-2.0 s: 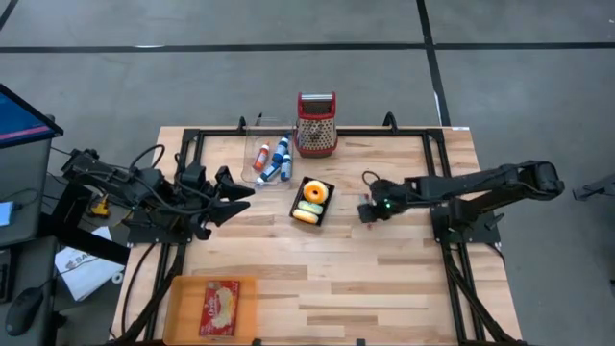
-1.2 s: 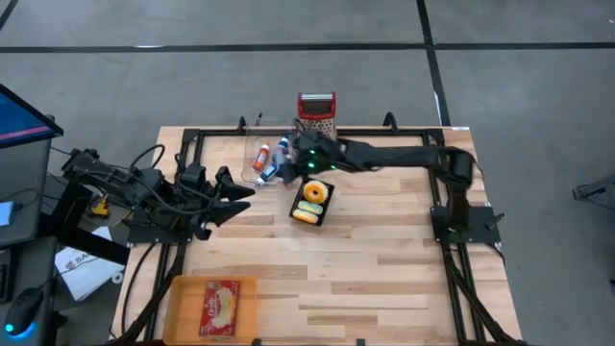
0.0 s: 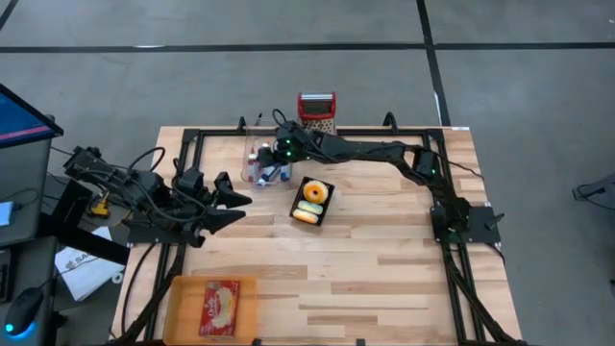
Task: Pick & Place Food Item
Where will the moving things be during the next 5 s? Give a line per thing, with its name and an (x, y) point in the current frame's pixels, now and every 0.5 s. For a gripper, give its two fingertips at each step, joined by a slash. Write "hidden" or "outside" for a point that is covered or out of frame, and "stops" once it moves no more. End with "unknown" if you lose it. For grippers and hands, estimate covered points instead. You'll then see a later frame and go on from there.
robot's right gripper: (258, 159)/(267, 158) (280, 182)/(286, 179) (341, 202)/(341, 202) (345, 199)/(345, 199) (336, 192)/(336, 192) (332, 185)/(332, 185) (331, 183)/(331, 183) (329, 181)/(329, 181) (327, 181)/(327, 181) (326, 181)/(326, 181) (317, 175)/(317, 175)

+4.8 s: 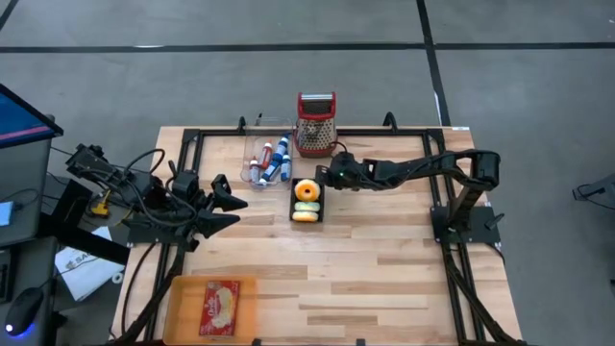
robot's left gripper: (246, 205)/(239, 218) (246, 213)/(240, 228) (240, 204)/(239, 208) (246, 218)/(245, 219) (236, 221)/(236, 221) (239, 218)/(239, 218) (243, 217)/(243, 218) stops
robot's right gripper: (323, 179)/(323, 179) (296, 174)/(296, 174) (323, 194)/(323, 194) (328, 214)/(328, 214) (335, 223)/(335, 223) (334, 224)/(334, 224) (325, 231)/(325, 231) (336, 202)/(336, 202) (375, 214)/(375, 214) (379, 213)/(379, 213) (380, 210)/(380, 210)

